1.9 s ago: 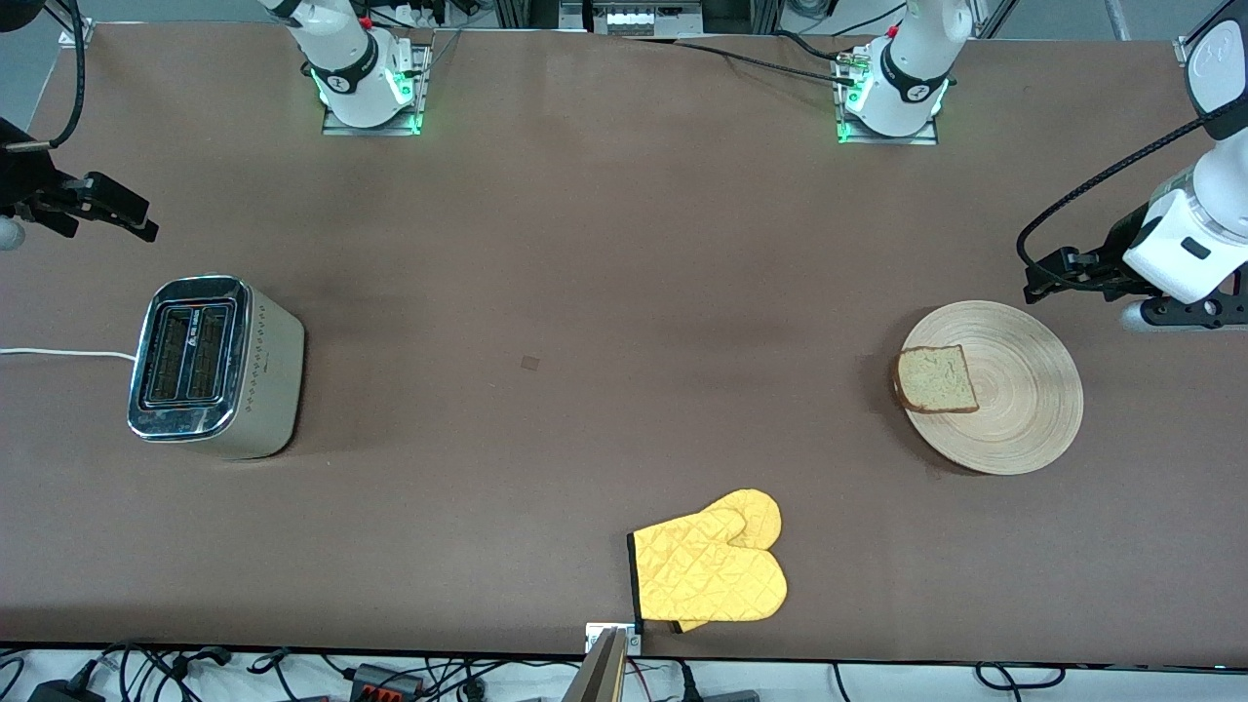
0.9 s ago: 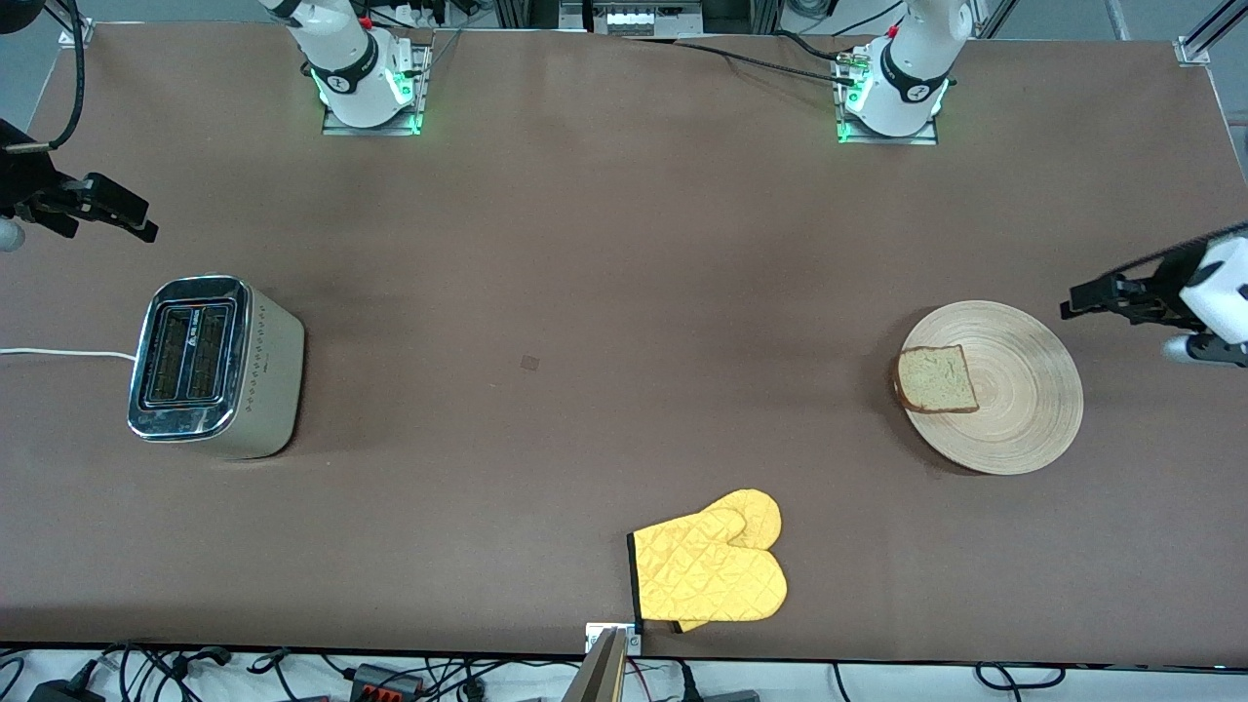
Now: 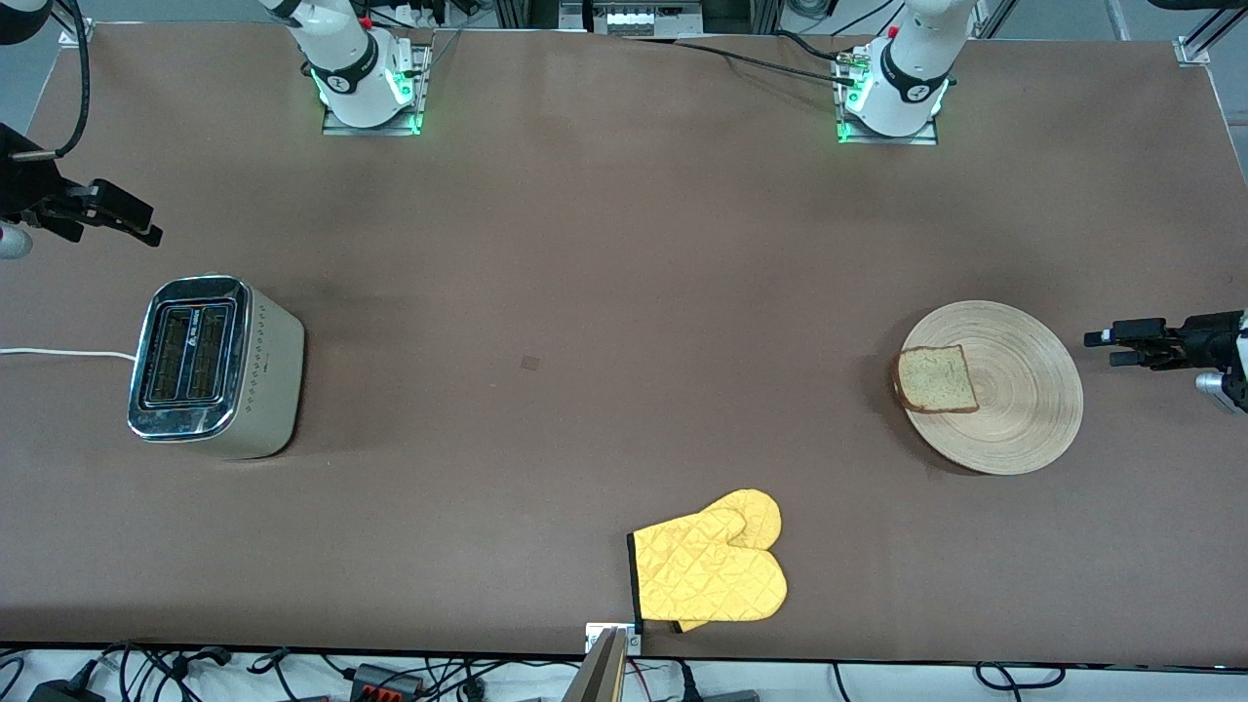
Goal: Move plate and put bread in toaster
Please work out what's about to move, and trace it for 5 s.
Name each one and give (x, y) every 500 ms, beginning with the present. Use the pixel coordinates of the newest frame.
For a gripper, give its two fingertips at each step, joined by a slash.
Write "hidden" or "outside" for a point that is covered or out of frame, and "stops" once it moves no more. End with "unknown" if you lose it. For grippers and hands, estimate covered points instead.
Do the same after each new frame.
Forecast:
round wooden plate: (991, 386) (991, 386) (991, 386) (989, 386) (987, 385) (985, 384) (934, 394) (882, 403) (831, 413) (692, 404) (587, 387)
slice of bread: (936, 378) (936, 378) (936, 378) (934, 377) (930, 376) (926, 374) (875, 381) (824, 388) (773, 396) (635, 385) (532, 367)
robot's left gripper: (1086, 342)/(1110, 360) (1076, 342)/(1095, 359) (1076, 343)/(1091, 360) (1064, 340)/(1076, 358) (1056, 345)/(1064, 360) (1055, 352)/(1057, 355) (1049, 353)/(1050, 356) (1004, 371)/(1005, 373) (914, 382)/(914, 382) (777, 375)/(778, 375) (660, 363)/(662, 363)
robot's right gripper: (83, 235)/(155, 240) (84, 235)/(156, 240) (85, 236)/(156, 240) (85, 236)/(157, 240) (87, 239)/(158, 243) (87, 240)/(158, 244) (83, 240)/(155, 244) (83, 240)/(155, 244) (84, 238)/(156, 242) (87, 240)/(158, 244) (107, 258)/(175, 261)

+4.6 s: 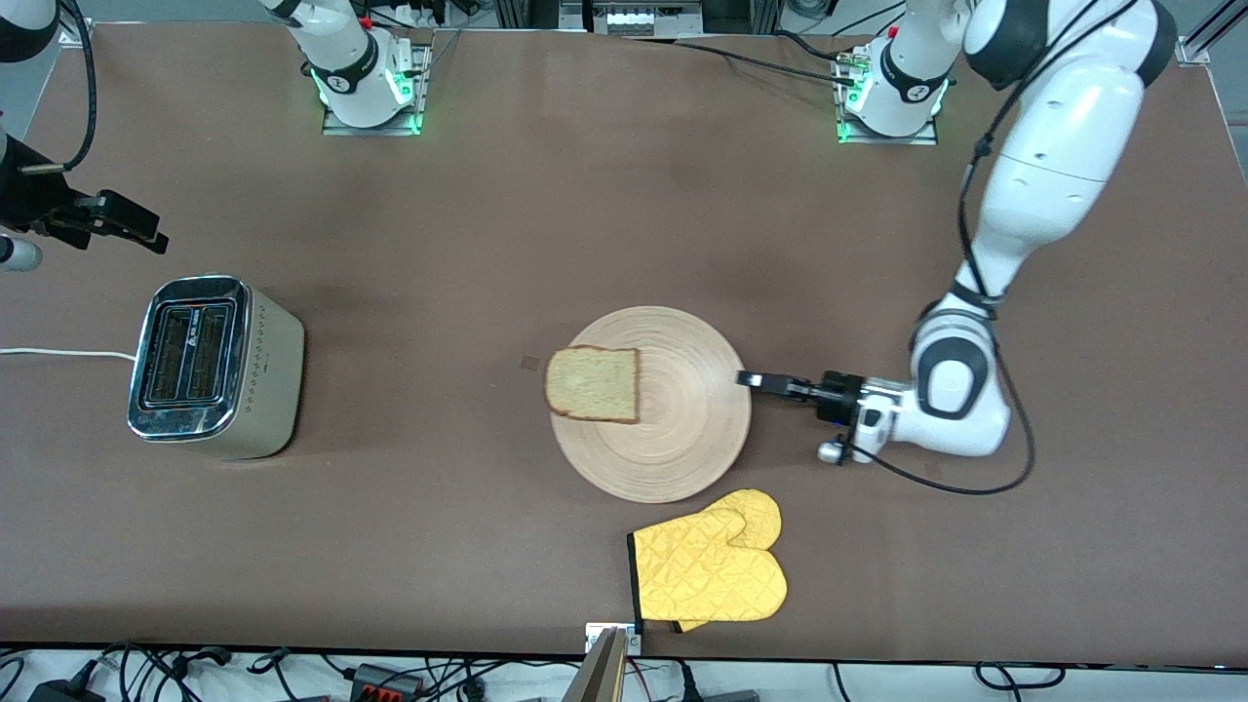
round wooden plate: (649, 404) (564, 380) stops
slice of bread: (593, 384) (509, 361) (511, 359) (513, 358) (515, 357) (515, 357) (515, 356) (517, 356) (488, 359) (411, 359) (272, 335)
robot's left gripper: (738, 377)/(740, 377) (648, 355)/(650, 356) (643, 349)/(646, 350) (645, 352)/(653, 355) (724, 371)/(733, 375) (870, 374)/(893, 382) (962, 346)/(1024, 365) (1000, 314)/(1072, 327) (997, 318)/(1070, 320) (987, 298)/(1059, 299) (979, 293)/(1050, 291)
robot's right gripper: (90, 242)/(161, 246) (121, 268)/(189, 271) (202, 299)/(266, 296) (313, 330)/(368, 325) (385, 344)/(428, 344) (433, 351)/(467, 352) (453, 349)/(482, 352) (472, 349)/(479, 350) (474, 353)/(477, 354) (393, 353)/(397, 353) (230, 321)/(235, 322)

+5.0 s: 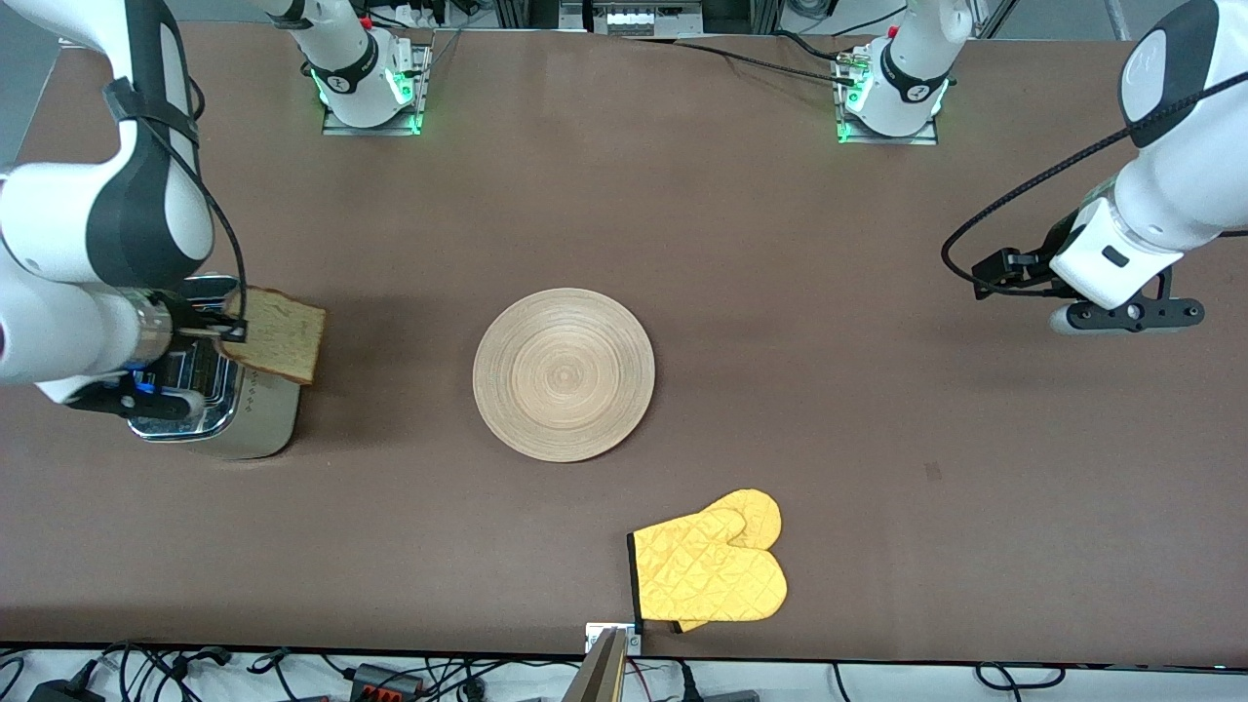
slice of bread: (273, 335) (187, 331) (166, 338) (177, 348) (184, 352) (192, 353) stops
robot's left gripper: (979, 293)/(1050, 291) (991, 295)/(1063, 292) (997, 299)/(1068, 295) (1001, 300)/(1072, 295) (1003, 301)/(1075, 296) (1005, 301)/(1076, 296) (1006, 301)/(1077, 296) (1007, 301)/(1078, 296) (1021, 302)/(1093, 297) stops
robot's right gripper: (230, 321)/(235, 322) (101, 305)/(108, 306) (120, 326)/(127, 327) (126, 339)/(133, 339) (148, 339)/(164, 340) (104, 334)/(178, 340) (101, 316)/(178, 322) (81, 313)/(159, 320) (37, 315)/(112, 323) (38, 299)/(113, 307) (60, 252)/(133, 259)

